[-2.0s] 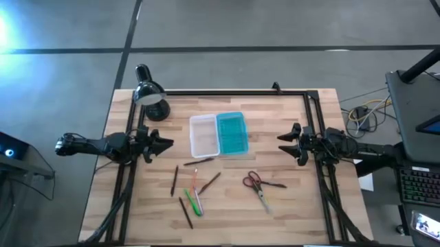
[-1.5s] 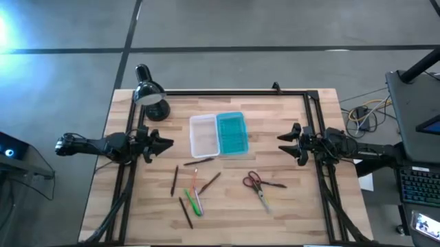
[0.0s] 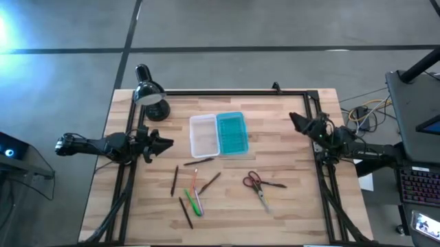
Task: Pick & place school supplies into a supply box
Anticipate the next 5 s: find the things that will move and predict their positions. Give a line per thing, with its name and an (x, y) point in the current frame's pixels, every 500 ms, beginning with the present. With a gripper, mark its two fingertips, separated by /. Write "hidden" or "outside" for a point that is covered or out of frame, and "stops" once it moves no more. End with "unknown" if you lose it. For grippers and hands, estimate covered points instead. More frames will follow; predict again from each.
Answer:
robot's left gripper: (174, 144)/(174, 146) (173, 137)/(172, 136) (173, 135)/(173, 134) (170, 145)/(171, 145) (177, 170)/(178, 170) (177, 176)/(182, 177) (170, 173)/(175, 176) stops
robot's right gripper: (292, 113)/(289, 114) (278, 118)/(277, 120) (266, 127)/(272, 127) (264, 132)/(270, 132) (262, 139)/(268, 138) (260, 141)/(266, 139) (264, 154)/(270, 150) (262, 175)/(270, 172) (253, 180)/(261, 175) (255, 177)/(262, 173) (257, 176)/(262, 173)

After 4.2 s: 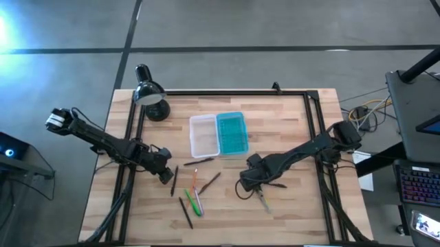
red-handled scissors: (256, 189) (256, 189) (256, 189) (256, 189) (250, 183) (222, 153) (206, 134) (207, 131) stops
robot's left gripper: (169, 174)/(172, 177) (169, 174)/(172, 177) (169, 173)/(172, 177) (169, 173)/(172, 176) (169, 172)/(173, 176) (174, 170)/(177, 174) (177, 164)/(181, 168) (177, 165)/(181, 167) (178, 163)/(182, 166) (174, 170)/(178, 172) (172, 174)/(178, 175)
robot's right gripper: (253, 179)/(260, 175) (255, 177)/(261, 173) (254, 176)/(259, 173) (257, 176)/(260, 174) (251, 162)/(252, 162) (216, 120)/(216, 120) (205, 122)/(206, 122) (201, 107)/(201, 107) (206, 119)/(208, 117) (208, 118)/(212, 112) (232, 128)/(238, 121)

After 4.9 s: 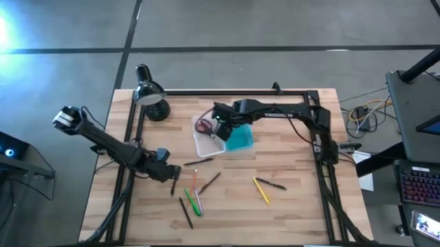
black pen: (175, 180) (172, 180) (173, 179) (188, 150) (201, 132) (203, 138) stops
black pen: (271, 184) (271, 184) (271, 184) (271, 184) (271, 184) (271, 184) (271, 184) (271, 184) (271, 183) (259, 173) (237, 159)
robot's left gripper: (171, 173)/(176, 174) (173, 176)/(179, 178) (175, 174)/(176, 175) (187, 140)/(188, 140) (202, 127)/(203, 126) (202, 129)/(206, 130) (197, 125)/(200, 128) (193, 129)/(196, 132) (191, 129)/(194, 133) (187, 132)/(189, 135) (177, 133)/(180, 136)
robot's right gripper: (227, 126)/(232, 120) (245, 127)/(252, 121) (264, 124)/(272, 119) (268, 114)/(275, 110) (265, 115)/(273, 112) (271, 143)/(274, 135) (276, 176)/(276, 168) (269, 186)/(271, 179) (269, 182)/(270, 179) (251, 151)/(251, 150) (214, 125)/(215, 125)

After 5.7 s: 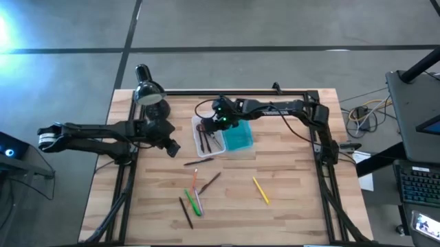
black pen: (199, 162) (199, 162) (199, 162) (199, 162) (200, 157) (201, 148) (204, 141) (210, 140) (217, 139) stops
robot's left gripper: (177, 144)/(180, 147) (183, 156)/(184, 160) (191, 160)/(192, 165) (193, 162)/(194, 166) (192, 170)/(192, 170) (203, 142)/(203, 142) (209, 139)/(211, 138) (195, 138)/(198, 139) (183, 140)/(185, 143) (178, 144)/(180, 147) (178, 143)/(180, 146)
robot's right gripper: (207, 131)/(213, 130) (234, 131)/(239, 123) (245, 133)/(250, 125) (251, 135)/(256, 128) (251, 134)/(256, 126) (248, 123)/(254, 117) (249, 123)/(255, 117) (261, 145)/(267, 140) (257, 180)/(265, 177) (255, 191)/(264, 187) (257, 192)/(262, 190)

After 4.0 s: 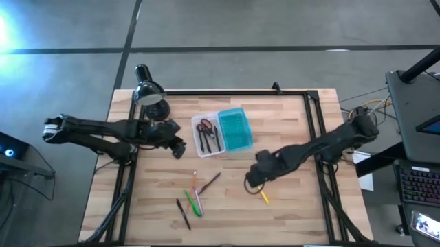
yellow pencil: (261, 191) (261, 191) (261, 191) (251, 186) (218, 148) (208, 136) stops
robot's left gripper: (183, 140)/(185, 143) (178, 144)/(180, 147) (178, 143)/(180, 146) (178, 143)/(180, 146) (174, 149)/(176, 152) (174, 154)/(176, 156) (183, 166)/(186, 168) (194, 176)/(198, 177) (183, 200)/(186, 202) (186, 211)/(190, 213) (194, 213)/(194, 213)
robot's right gripper: (257, 180)/(265, 177) (255, 191)/(264, 187) (257, 192)/(262, 190) (252, 184)/(253, 184) (212, 139)/(212, 139) (204, 134)/(208, 132) (228, 140)/(236, 134) (249, 149)/(256, 142) (249, 168)/(253, 159) (246, 168)/(249, 160) (241, 171)/(244, 162)

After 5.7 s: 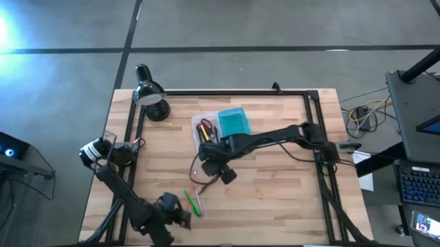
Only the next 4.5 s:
robot's right gripper: (213, 171)/(208, 165) (206, 169)/(204, 166) (203, 165)/(203, 165) (202, 165)/(202, 165) (204, 160)/(204, 160) (207, 169)/(207, 169) (196, 172)/(196, 172) (186, 171)/(186, 171) (192, 172)/(191, 171) (196, 175)/(192, 170)

